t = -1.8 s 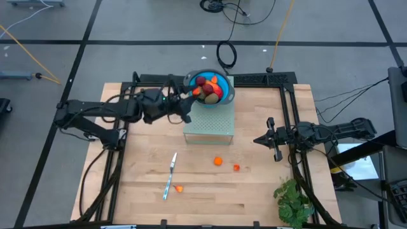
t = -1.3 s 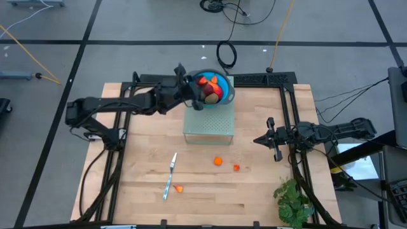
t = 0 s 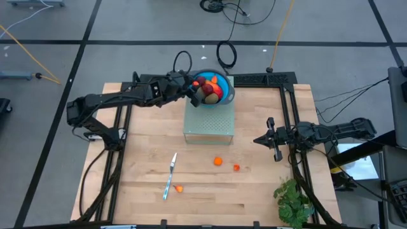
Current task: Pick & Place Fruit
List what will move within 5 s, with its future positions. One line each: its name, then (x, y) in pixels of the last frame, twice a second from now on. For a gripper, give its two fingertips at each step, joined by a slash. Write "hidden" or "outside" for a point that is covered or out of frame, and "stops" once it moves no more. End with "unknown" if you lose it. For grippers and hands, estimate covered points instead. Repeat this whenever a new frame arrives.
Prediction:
small red pepper: (195, 84) (195, 85) (195, 86) hidden (199, 98) stops
robot's left gripper: (196, 80)/(200, 84) (196, 82)/(200, 86) (196, 82)/(200, 85) (193, 75)/(200, 83) (188, 90)/(194, 100) (189, 118)/(193, 127) (192, 148)/(197, 153) (189, 176)/(197, 177) (177, 193)/(186, 193) (173, 183)/(179, 191) (179, 182)/(177, 194)

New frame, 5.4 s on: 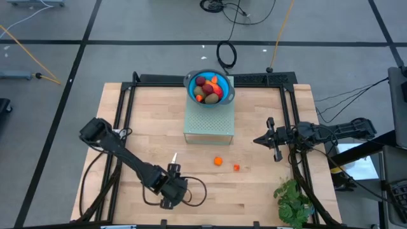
small yellow-orange pepper: hidden hidden hidden hidden hidden hidden (202, 170) (207, 167) (209, 133) (208, 96) hidden
robot's left gripper: (181, 182)/(179, 193) (181, 183)/(178, 193) (183, 183)/(180, 194) (182, 187)/(180, 192) (185, 185)/(184, 189) (195, 176)/(194, 180) (209, 171)/(208, 176) (211, 168)/(211, 173) (210, 126)/(210, 131) (206, 91)/(207, 95) (204, 79)/(205, 83)

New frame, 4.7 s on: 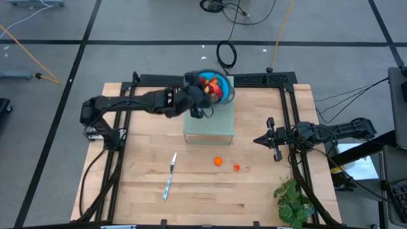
small yellow-orange pepper: (207, 83) hidden hidden hidden (213, 73) (211, 70) (213, 73) (214, 74) hidden (210, 78) (210, 78)
robot's left gripper: (206, 85)/(206, 89) (204, 77)/(205, 82) (208, 77)/(210, 81) (211, 74)/(213, 78) (214, 73)/(217, 76) (211, 68)/(213, 71) (213, 71)/(215, 74) (213, 71)/(216, 75) (210, 67)/(216, 73) (205, 79)/(209, 86) (206, 106)/(207, 111)

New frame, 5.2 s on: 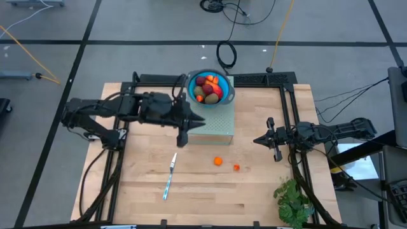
robot's left gripper: (205, 119)/(206, 122) (221, 144)/(221, 144) (229, 159)/(229, 159) (229, 164)/(229, 164) (225, 165)/(225, 165) (221, 163)/(222, 163) (216, 161)/(223, 162) (214, 158)/(225, 160) (214, 160)/(224, 161) (215, 161)/(221, 162) (216, 162)/(221, 163)

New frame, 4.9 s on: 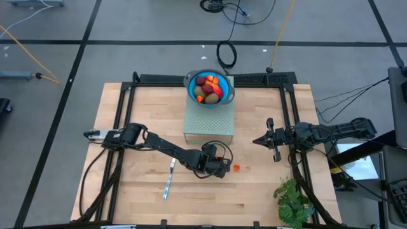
round orange mandarin: (218, 161) hidden hidden hidden (230, 158) (230, 152) (230, 147) (228, 138) (219, 114) (208, 89) (202, 86)
robot's left gripper: (216, 161)/(221, 162) (217, 167)/(222, 168) (223, 166)/(228, 167) (229, 158)/(233, 160) (230, 156)/(234, 159) (229, 149)/(233, 155) (230, 141)/(232, 147) (229, 137)/(232, 144) (219, 110)/(224, 116) (205, 82)/(211, 86) (197, 85)/(202, 88)

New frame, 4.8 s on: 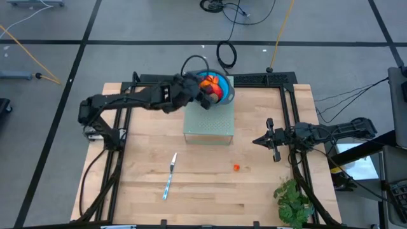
round orange mandarin: (204, 83) (198, 90) (198, 90) (197, 91) (197, 91) hidden hidden (198, 95) stops
robot's left gripper: (202, 81)/(207, 85) (195, 88)/(200, 91) (196, 89)/(201, 92) (193, 89)/(200, 93) (199, 85)/(207, 90) (208, 91)/(215, 96) (206, 104)/(211, 113) (206, 113)/(210, 123) (203, 117)/(206, 128) (200, 120)/(201, 132) (198, 125)/(198, 136)

